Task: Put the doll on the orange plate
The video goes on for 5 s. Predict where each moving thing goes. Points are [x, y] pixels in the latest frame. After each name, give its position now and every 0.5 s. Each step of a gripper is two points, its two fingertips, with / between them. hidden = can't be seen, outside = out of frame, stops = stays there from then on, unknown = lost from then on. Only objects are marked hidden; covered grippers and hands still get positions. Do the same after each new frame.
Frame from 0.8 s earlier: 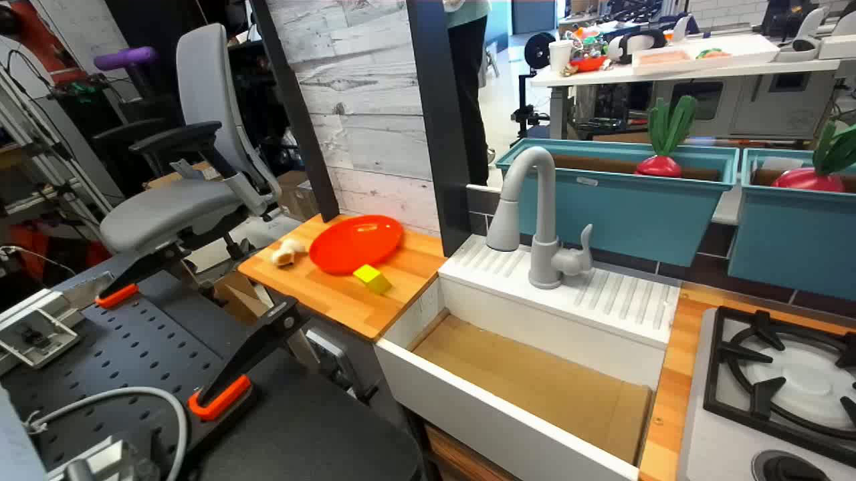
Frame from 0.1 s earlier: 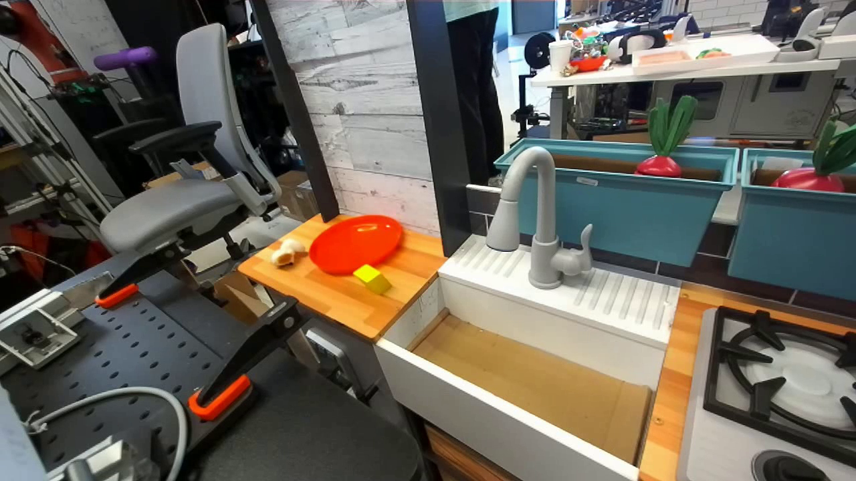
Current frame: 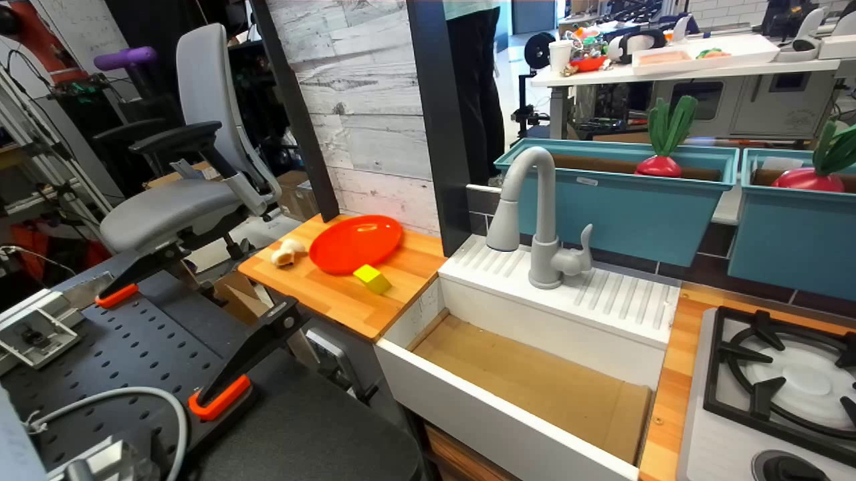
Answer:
small white and brown plush doll: [286, 253] [286, 253] [286, 253] [286, 253] [286, 253] [286, 253] [286, 253] [286, 253] [286, 253] [276, 245] [276, 230]
gripper: outside outside [149, 21]/[148, 31] [231, 132]/[217, 125] [261, 202]/[244, 191] [269, 209]/[252, 198] [273, 231]/[256, 219] [284, 244]/[268, 231] [292, 259]/[281, 251] [289, 257]/[286, 255] [277, 232]/[274, 230]

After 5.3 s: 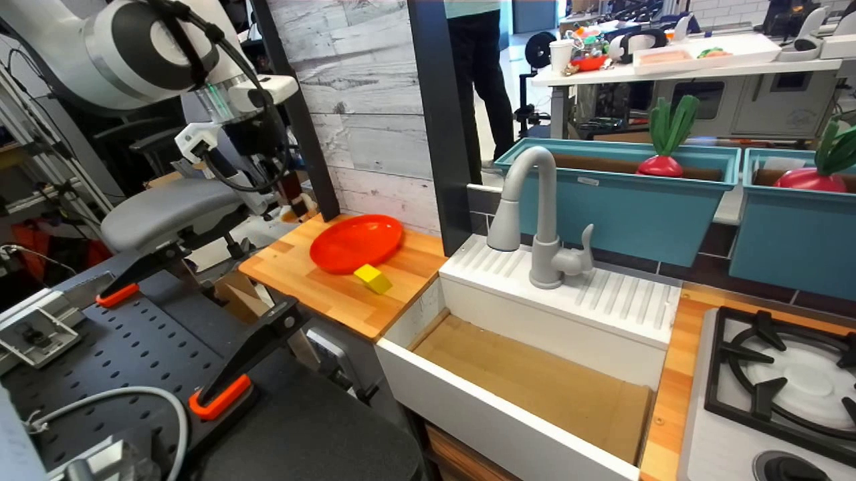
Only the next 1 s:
small white and brown plush doll: [296, 210] [331, 219] [344, 237]
gripper: [302, 213]/[300, 212] [339, 222]/[337, 220] [349, 243]/[345, 238]

